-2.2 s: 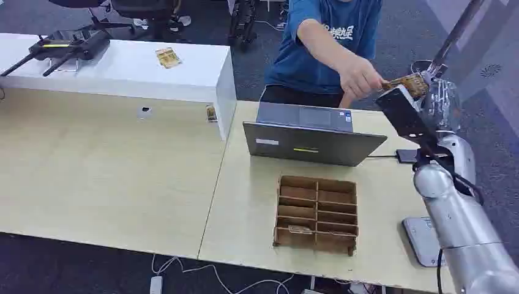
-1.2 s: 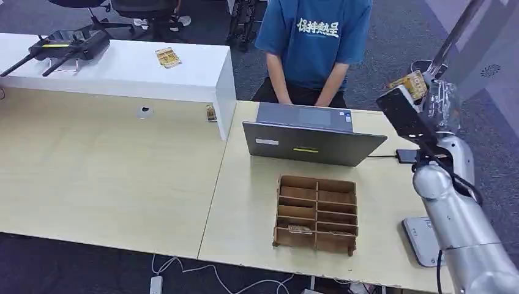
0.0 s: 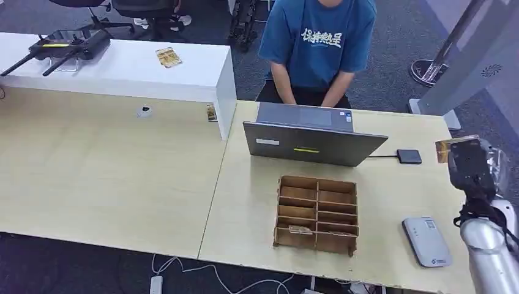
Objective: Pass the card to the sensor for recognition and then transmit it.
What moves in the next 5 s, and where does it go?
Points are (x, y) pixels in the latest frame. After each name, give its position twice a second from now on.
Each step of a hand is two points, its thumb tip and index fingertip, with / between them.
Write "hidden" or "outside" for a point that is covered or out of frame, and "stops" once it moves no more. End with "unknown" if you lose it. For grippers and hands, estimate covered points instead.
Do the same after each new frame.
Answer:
yellow-brown printed card: (458, 149) (471, 206) (478, 236) (476, 254) (466, 257) (462, 251) (463, 237) (460, 224) (446, 219) (434, 221) (429, 223)
five-fingered robot hand: (464, 150)/(472, 145) (478, 207)/(486, 203) (485, 238)/(493, 234) (483, 255)/(491, 253) (473, 258)/(481, 256) (469, 252)/(477, 250) (469, 239)/(477, 235) (465, 226)/(473, 222) (451, 221)/(460, 217) (439, 223)/(447, 218) (433, 224)/(441, 219)

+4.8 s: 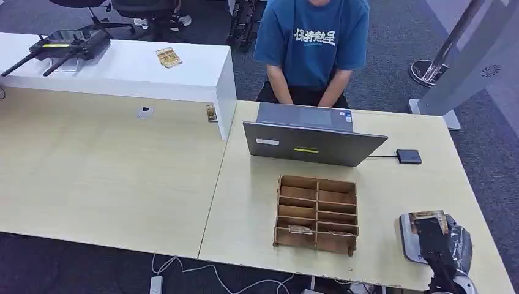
yellow-brown printed card: (428, 223) (429, 223) (440, 222) (439, 222) (437, 226) (434, 229) (430, 229) (427, 230) stops
five-fingered robot hand: (433, 224)/(441, 219) (434, 224)/(442, 219) (444, 225)/(453, 218) (443, 225)/(453, 218) (439, 228)/(450, 221) (434, 231)/(445, 223) (430, 232)/(442, 224) (426, 232)/(438, 225) (424, 232)/(437, 224) stops

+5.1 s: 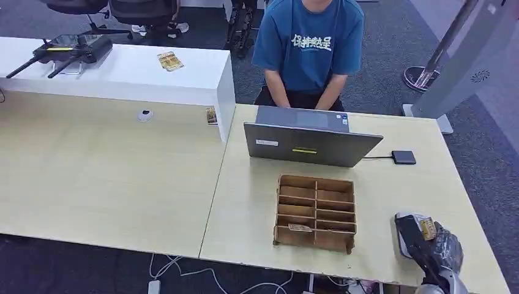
yellow-brown printed card: (423, 230) (422, 210) (428, 185) (444, 137) (456, 71) (451, 51) (449, 44) (370, 49) (237, 54) (214, 58) (215, 58)
five-fingered robot hand: (422, 232)/(434, 226) (424, 213)/(434, 207) (432, 188)/(442, 182) (441, 139)/(455, 133) (454, 74)/(464, 63) (451, 56)/(460, 44) (449, 49)/(458, 36) (447, 63)/(466, 34) (445, 84)/(482, 26) (448, 111)/(495, 53) (448, 143)/(498, 89)
human hand on the right: outside outside outside (321, 98)/(323, 105) (376, 64)/(376, 74) (445, 48)/(450, 54) (447, 37)/(456, 37) (373, 46)/(377, 43) (246, 54)/(244, 52) (242, 62)/(240, 69) (310, 106)/(313, 111)

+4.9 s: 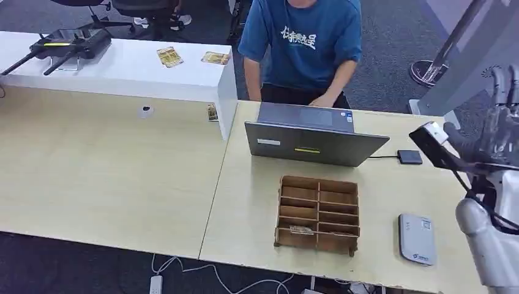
five-fingered robot hand: (448, 124)/(497, 68) (448, 216)/(502, 173) (413, 242)/(459, 199) (376, 264)/(416, 222) (348, 272)/(383, 229) (333, 258)/(365, 213) (319, 245)/(347, 199) (318, 249)/(345, 202) (322, 252)/(345, 205) (335, 253)/(352, 206) (336, 252)/(351, 205)

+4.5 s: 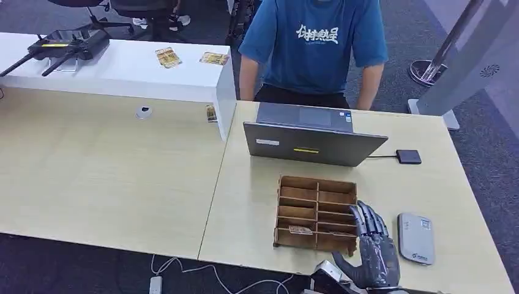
five-fingered robot hand: (335, 253)/(352, 206) (336, 252)/(351, 205) (337, 251)/(351, 204) (339, 252)/(350, 205) (339, 255)/(349, 210) (337, 253)/(347, 208) (334, 254)/(344, 209) (334, 254)/(343, 209) (335, 253)/(343, 209) (336, 248)/(342, 217) (339, 239)/(340, 230)

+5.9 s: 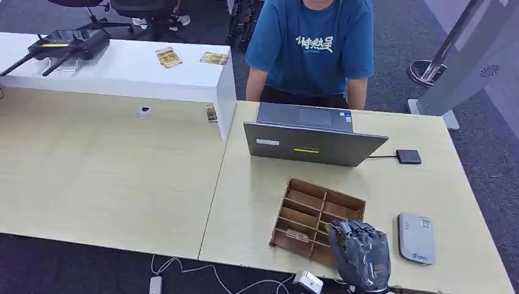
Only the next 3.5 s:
yellow-brown printed card: (335, 231) (343, 218) (371, 184) (396, 122) (403, 96) (405, 82) (362, 73) (219, 48)
five-fingered robot hand: (332, 232)/(334, 225) (341, 216)/(346, 210) (371, 183)/(377, 173) (395, 119)/(402, 108) (399, 96)/(407, 85) (398, 87)/(408, 72) (390, 99)/(409, 65) (381, 115)/(418, 61)
human hand on the right: outside outside (321, 86)/(318, 93) (347, 71)/(353, 77) (377, 79)/(384, 78) (391, 83)/(399, 78) (354, 69)/(361, 68) (227, 44)/(232, 50)

